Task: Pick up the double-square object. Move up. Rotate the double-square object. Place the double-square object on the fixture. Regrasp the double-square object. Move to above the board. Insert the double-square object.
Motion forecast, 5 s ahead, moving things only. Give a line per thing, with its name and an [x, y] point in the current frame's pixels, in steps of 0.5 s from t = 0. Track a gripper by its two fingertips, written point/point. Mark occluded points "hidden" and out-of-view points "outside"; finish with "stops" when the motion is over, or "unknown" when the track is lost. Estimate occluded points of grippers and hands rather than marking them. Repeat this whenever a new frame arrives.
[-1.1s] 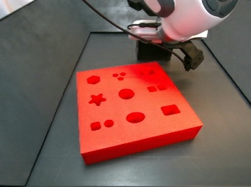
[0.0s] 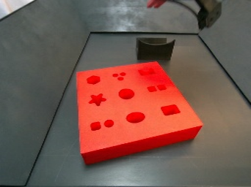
red double-square peg: [156, 2] hidden hidden hidden hidden hidden hidden [159, 5] [166, 14] [162, 24] [163, 40]
gripper: outside outside outside outside outside outside outside outside outside [172, 13]/[153, 14] [172, 37]/[154, 38]

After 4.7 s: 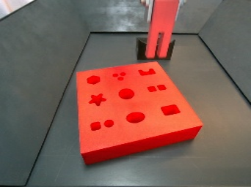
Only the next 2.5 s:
red double-square peg: [161, 27] [164, 48] [161, 59] [158, 64] [157, 67] [161, 68]
gripper: [171, 22]/[152, 23] [172, 43]/[155, 44] [168, 53]/[152, 54] [166, 58]/[150, 59] [165, 61]/[149, 62] [168, 62]/[153, 63]

